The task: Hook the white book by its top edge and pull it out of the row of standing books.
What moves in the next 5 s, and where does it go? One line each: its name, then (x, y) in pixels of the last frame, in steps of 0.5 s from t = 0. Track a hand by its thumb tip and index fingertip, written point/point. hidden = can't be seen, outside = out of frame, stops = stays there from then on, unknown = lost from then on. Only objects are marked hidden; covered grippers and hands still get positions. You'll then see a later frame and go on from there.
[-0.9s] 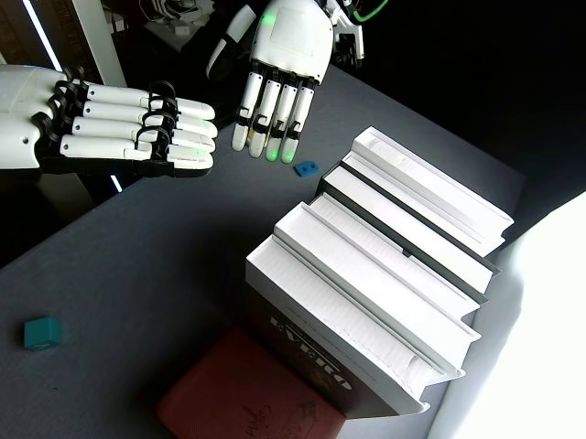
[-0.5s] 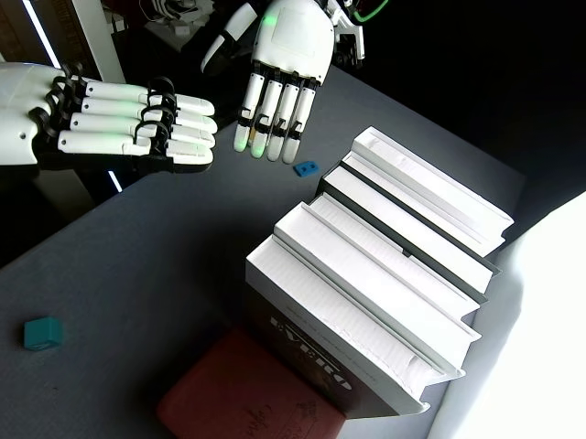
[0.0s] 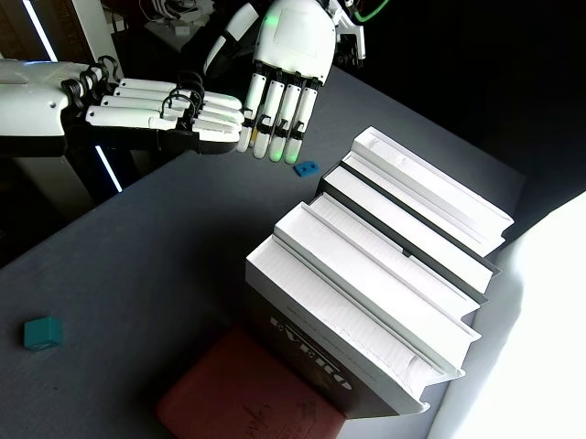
white hardcover book: (359, 309) (359, 309) (359, 309) (359, 309) (356, 309) (346, 300) (329, 285) (315, 273) (301, 261) (292, 254) (288, 257)
left robot hand: (128, 119)/(241, 103) (158, 152)/(279, 149) (186, 178)/(311, 185) (209, 197)/(331, 207) (209, 202)/(328, 211) (189, 191)/(307, 203) (164, 173)/(280, 189) (148, 161)/(262, 176) (133, 149)/(244, 162) (123, 144)/(228, 158) (121, 151)/(218, 170)
right robot hand: (206, 74)/(241, 151) (196, 71)/(226, 148) (190, 69)/(220, 146) (191, 70)/(220, 147) (199, 72)/(229, 148) (208, 77)/(237, 151) stops

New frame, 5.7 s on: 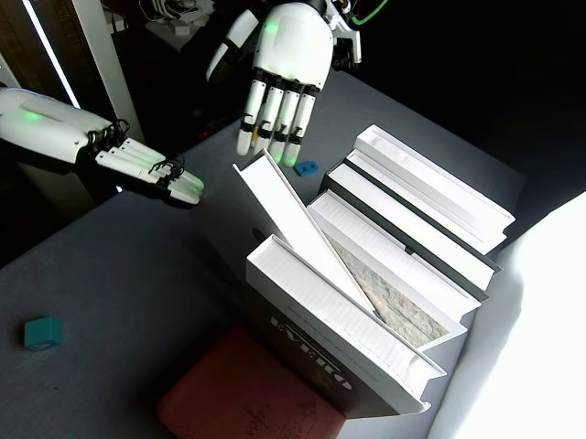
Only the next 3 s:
white hardcover book: (284, 261) (276, 264) (269, 268) (266, 270) stops
left robot hand: (119, 160)/(203, 187) (117, 173)/(197, 203) (115, 185)/(191, 219) (108, 150)/(186, 182) (99, 102)/(181, 132) (105, 69)/(201, 91) (103, 96)/(201, 127)
right robot hand: (209, 80)/(242, 154) (220, 84)/(255, 157) (231, 88)/(268, 159) stops

